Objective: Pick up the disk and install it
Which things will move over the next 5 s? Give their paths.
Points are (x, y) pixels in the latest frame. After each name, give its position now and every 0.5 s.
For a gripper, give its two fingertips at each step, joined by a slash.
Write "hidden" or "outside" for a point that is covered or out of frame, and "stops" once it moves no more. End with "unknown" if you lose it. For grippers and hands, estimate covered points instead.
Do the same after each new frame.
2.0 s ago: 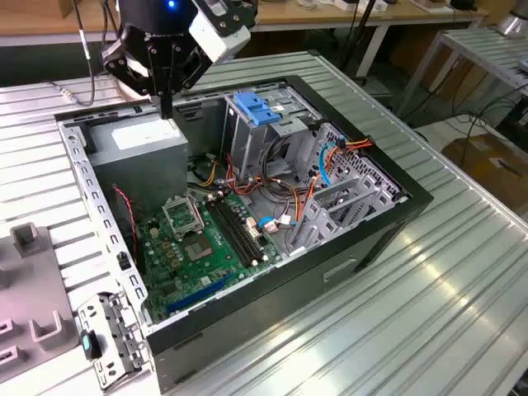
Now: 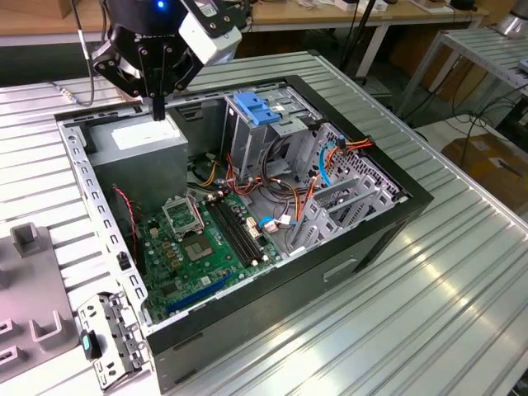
gripper: (160, 120)/(159, 120) (158, 120)/(157, 120) (156, 120)/(156, 121) (154, 121)/(154, 121) (152, 122)/(152, 122) (150, 122)/(150, 122) (147, 123)/(147, 123) (144, 124)/(144, 124) (142, 124)/(142, 124) (140, 125)/(139, 125) (137, 126)/(137, 126)

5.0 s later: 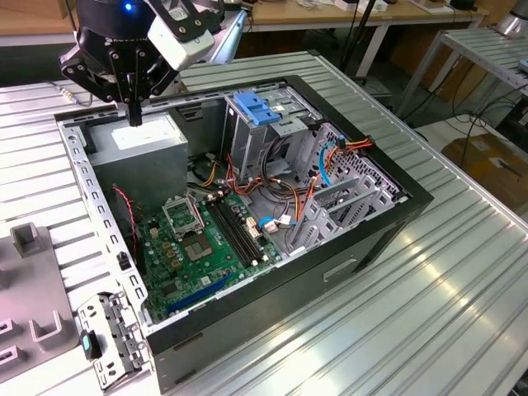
gripper: (137, 126)/(137, 126) (135, 126)/(134, 126) (132, 127)/(132, 127) (129, 128)/(129, 128) (126, 129)/(125, 129) (123, 129)/(123, 129) (120, 130)/(119, 131) (117, 131)/(116, 131) (112, 133)/(112, 133) (109, 134)/(109, 134) (106, 134)/(106, 134)

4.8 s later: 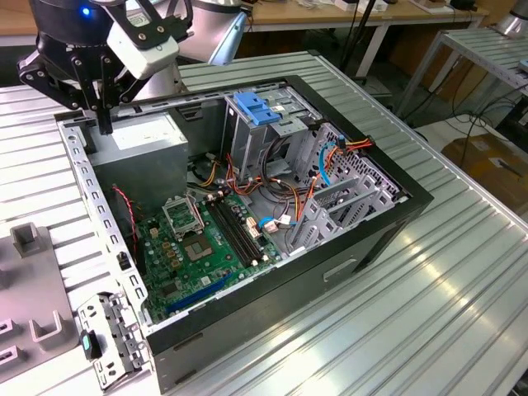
gripper: (107, 134)/(107, 134) (105, 135)/(104, 135) (101, 136)/(100, 136) (98, 137)/(97, 137) (90, 138)/(90, 138) (83, 137)/(83, 137) (74, 135)/(73, 135) (62, 136)/(61, 136) (49, 137)/(49, 137) (41, 138)/(40, 138) (34, 138)/(34, 138)

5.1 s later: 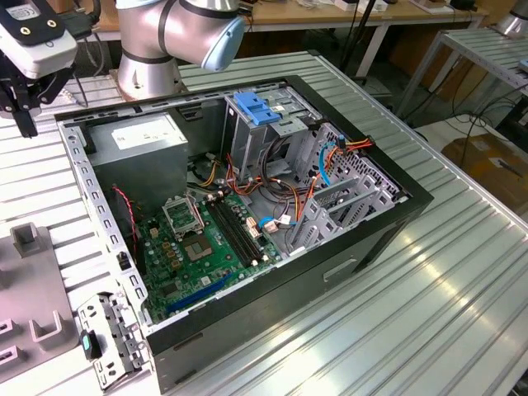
gripper: (33, 138)/(32, 138) (30, 138)/(30, 138) (30, 138)/(29, 138) (21, 139)/(21, 139) outside outside outside outside outside outside outside

